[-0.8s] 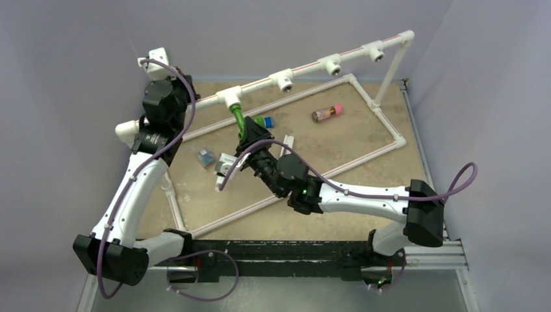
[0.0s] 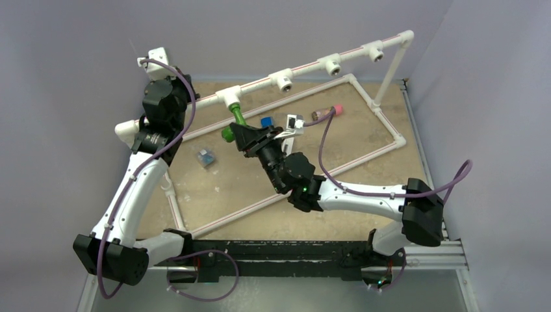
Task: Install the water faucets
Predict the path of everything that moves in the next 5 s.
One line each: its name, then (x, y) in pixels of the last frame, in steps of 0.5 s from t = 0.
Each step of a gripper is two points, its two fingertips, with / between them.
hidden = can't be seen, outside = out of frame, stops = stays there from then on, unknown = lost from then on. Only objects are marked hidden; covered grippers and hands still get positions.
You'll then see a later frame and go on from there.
robot's right gripper: (231, 124)/(235, 125) (230, 122)/(232, 125) (231, 123)/(234, 131) (243, 133)/(249, 139) (250, 124)/(272, 109) (248, 139)/(261, 113) (239, 149)/(237, 132) (237, 141)/(232, 127) (236, 127)/(234, 118) (236, 123)/(236, 118) (235, 127)/(239, 119)

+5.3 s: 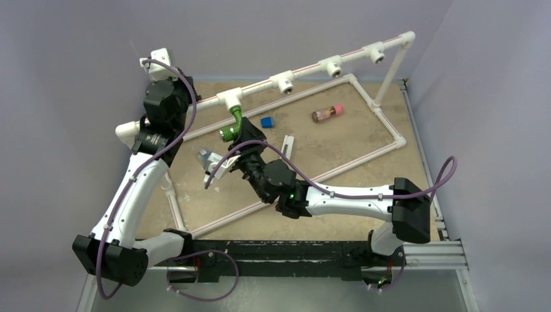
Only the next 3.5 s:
robot's left gripper: (191, 77)/(193, 77) (191, 77)/(193, 76) (191, 76)/(193, 76) (192, 73)/(200, 72) (185, 40)/(200, 38) (197, 57)/(214, 62) (215, 122)/(226, 129) (221, 168)/(229, 176)
robot's right gripper: (235, 128)/(240, 119) (230, 136)/(247, 118) (243, 146)/(264, 118) (267, 162)/(291, 136) (288, 156)/(313, 144) (312, 137)/(334, 138) (333, 117)/(358, 122) (338, 122)/(362, 128)

